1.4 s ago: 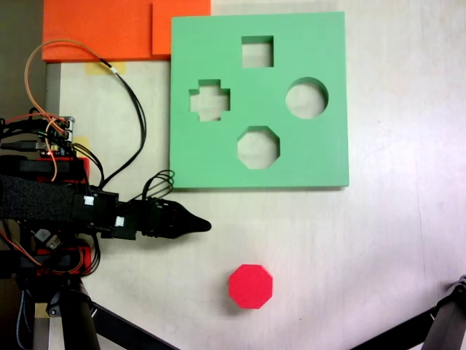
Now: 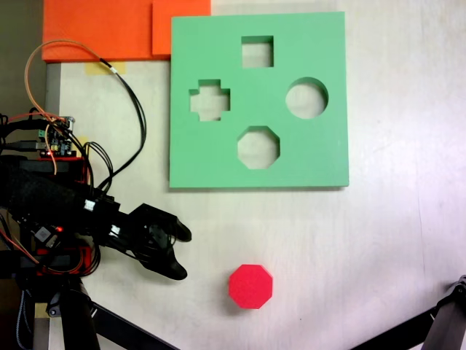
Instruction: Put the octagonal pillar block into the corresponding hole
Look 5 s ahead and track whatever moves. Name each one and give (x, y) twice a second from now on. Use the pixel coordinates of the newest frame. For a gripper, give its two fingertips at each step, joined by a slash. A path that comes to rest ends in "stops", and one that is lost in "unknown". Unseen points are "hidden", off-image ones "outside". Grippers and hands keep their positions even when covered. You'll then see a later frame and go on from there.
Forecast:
red octagonal block: (250, 287) (250, 287) (250, 287) (250, 287) (251, 285) (252, 283) (246, 277) (234, 255) (240, 195) (245, 171) (252, 153)
black robot gripper: (190, 236)/(185, 276) (166, 229)/(160, 264) (191, 241)/(179, 297) (248, 255)/(235, 311) (253, 258)/(242, 308) (258, 260)/(249, 306) (251, 256)/(244, 298) (238, 232)/(232, 273) (240, 170)/(233, 213) (244, 147)/(237, 189) (250, 129)/(243, 171)

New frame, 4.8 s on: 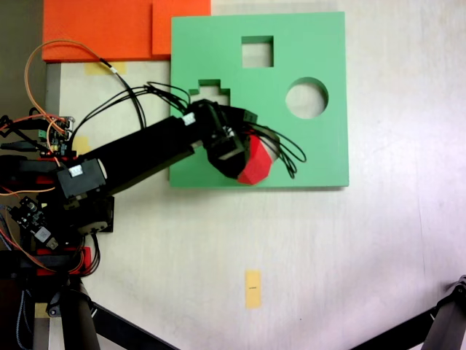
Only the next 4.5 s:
red octagonal block: (248, 157) (259, 147) stops
black robot gripper: (246, 133)/(239, 175) (257, 124)/(249, 166) (254, 119)/(246, 162) (255, 118)/(247, 161) (255, 118)/(249, 162) (250, 114)/(246, 168) (243, 171)/(243, 198) (225, 216)/(226, 219) (213, 219)/(214, 221) (210, 218)/(212, 220)

